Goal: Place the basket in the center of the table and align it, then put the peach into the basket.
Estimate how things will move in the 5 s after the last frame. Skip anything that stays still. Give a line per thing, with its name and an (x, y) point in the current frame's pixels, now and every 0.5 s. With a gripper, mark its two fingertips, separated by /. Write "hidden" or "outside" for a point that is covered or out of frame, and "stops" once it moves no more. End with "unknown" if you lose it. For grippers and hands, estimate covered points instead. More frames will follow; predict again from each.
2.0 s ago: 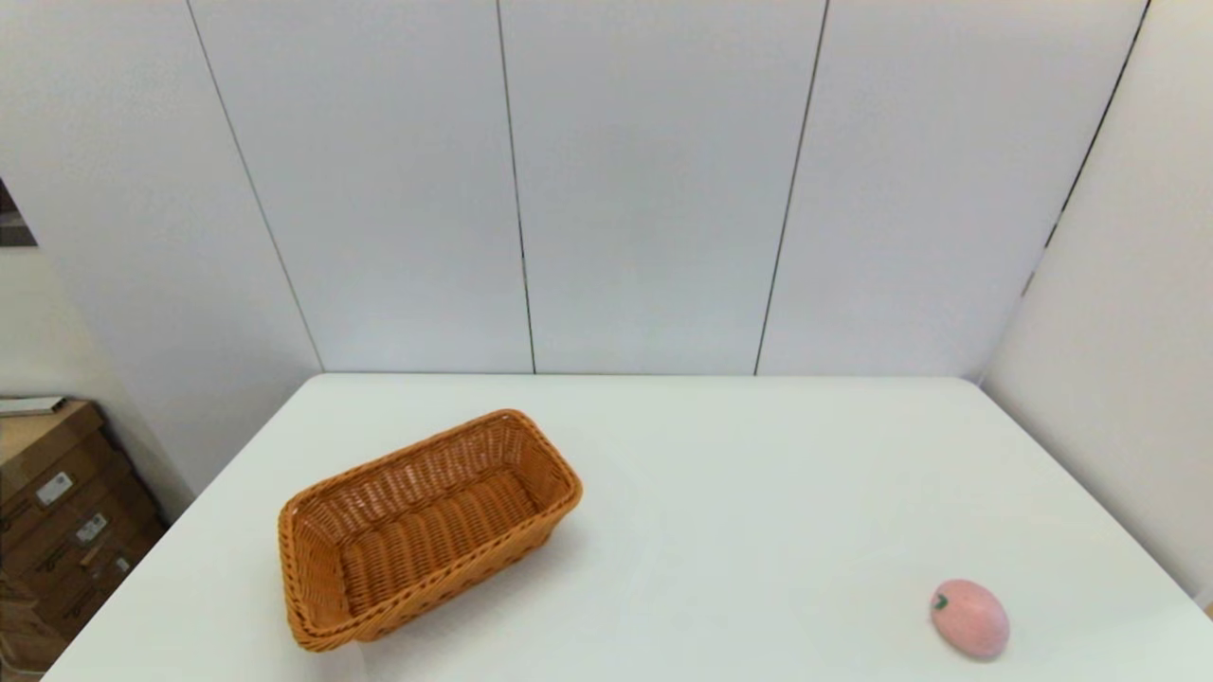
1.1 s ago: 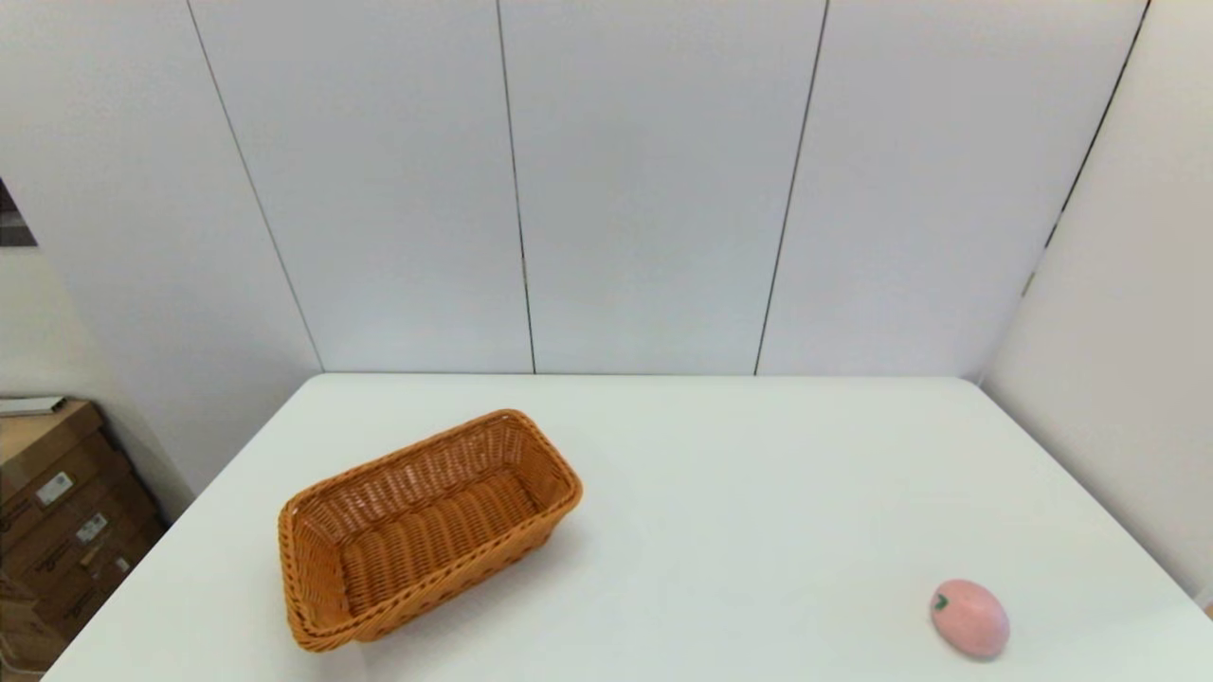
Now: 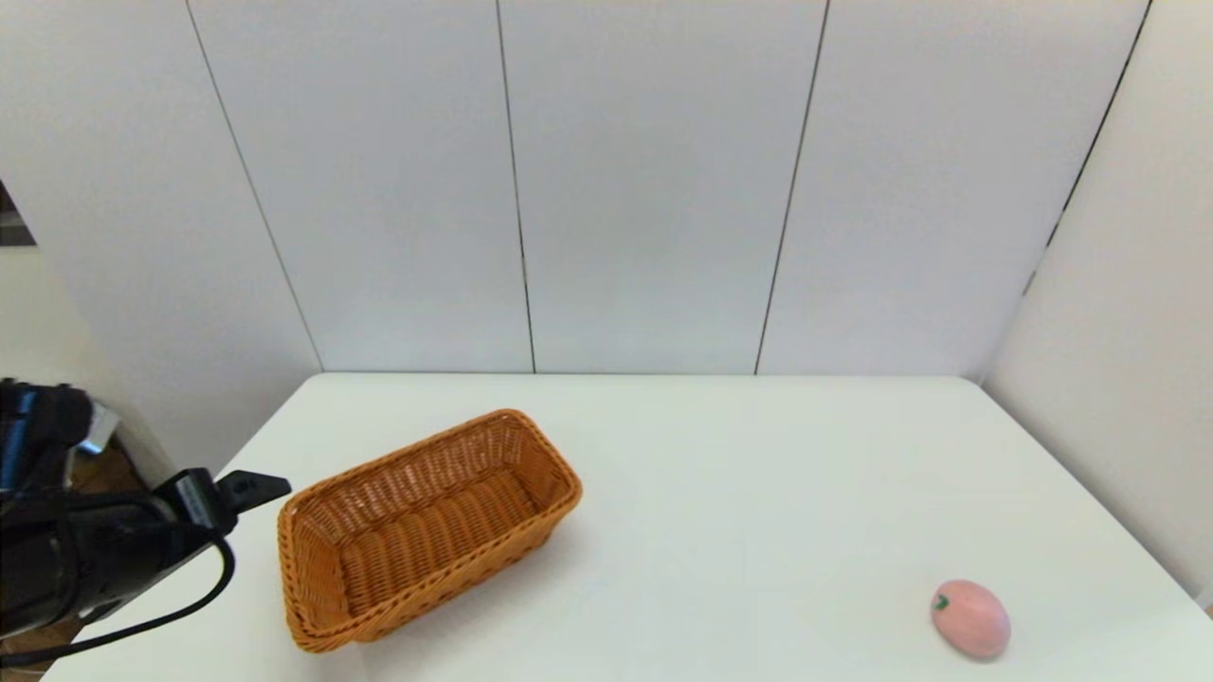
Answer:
brown wicker basket: (425, 529) (425, 529) (425, 529) (431, 519) (502, 494) (622, 499) (667, 540) (667, 568) stops
robot's left gripper: (183, 565)/(283, 494) (273, 600)/(353, 525) (302, 619)/(361, 561) (333, 589)/(342, 580) (379, 541)/(388, 534) (503, 532)/(512, 527) (546, 564)/(556, 560) (539, 579)/(548, 576) (536, 578)/(546, 574) (532, 584)/(542, 581) (521, 585)/(556, 575)

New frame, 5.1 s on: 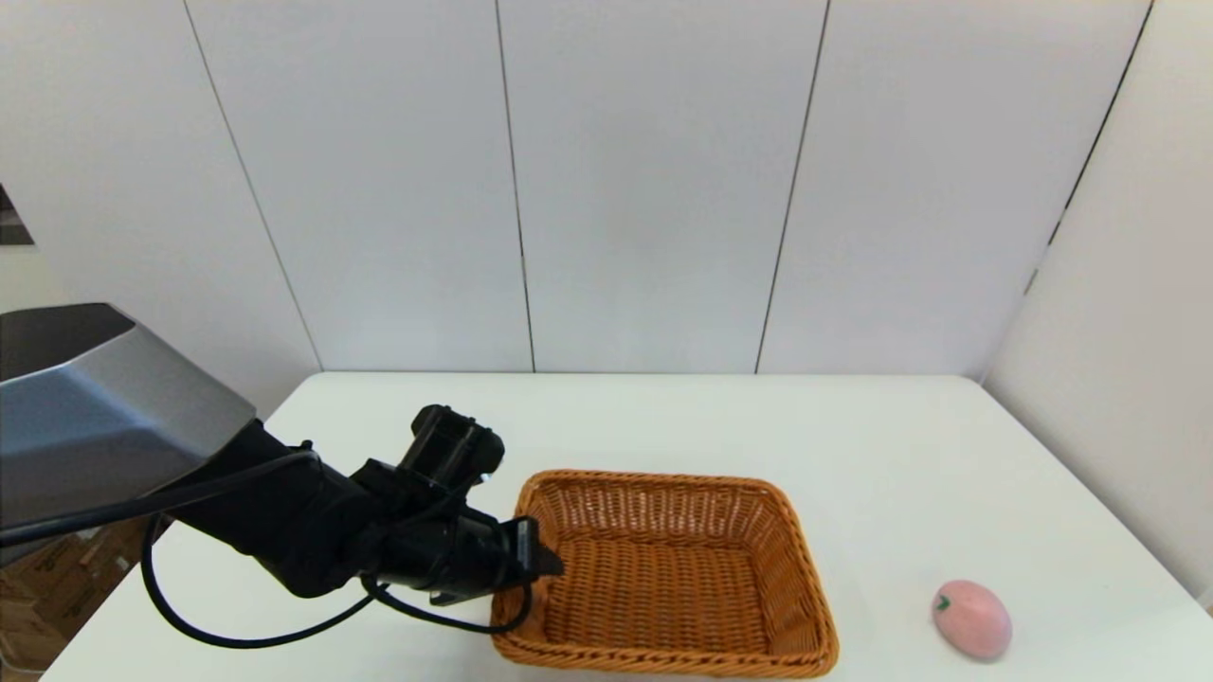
pink peach: (970, 619) (970, 619) (970, 619) (970, 619) (970, 619) (970, 619) (970, 619) (970, 619) (971, 615) (958, 564) (863, 513)
robot's left gripper: (516, 586)/(561, 574) (453, 488)/(518, 470) (151, 398)/(245, 384) outside outside outside stops
robot's right gripper: outside outside outside outside outside outside (1039, 665)/(1151, 645) (941, 624)/(1036, 611) (945, 637)/(1002, 630) (983, 599)/(988, 598) (859, 496)/(863, 495)

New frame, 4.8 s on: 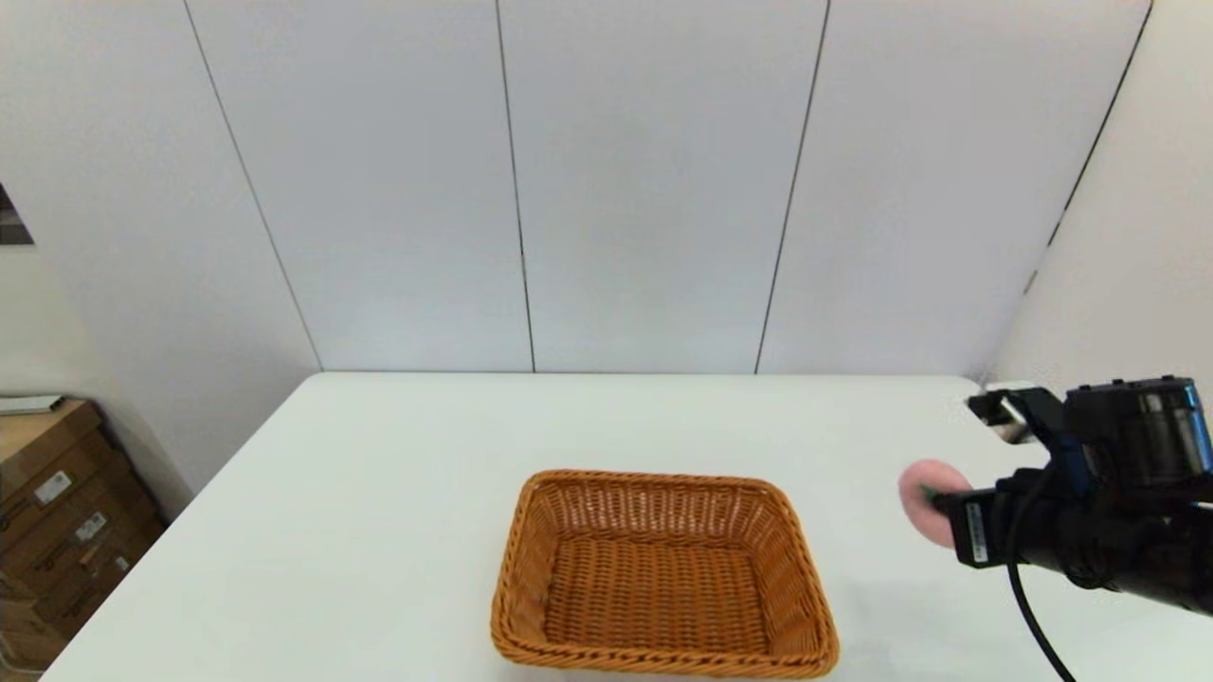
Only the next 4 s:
pink peach: (940, 504) (755, 529) (682, 591) (688, 580) stops
robot's right gripper: (939, 515)/(943, 514) (749, 536)/(752, 533) (688, 529)/(736, 501) (808, 408)/(892, 390) (1084, 468)/outside outside outside outside outside

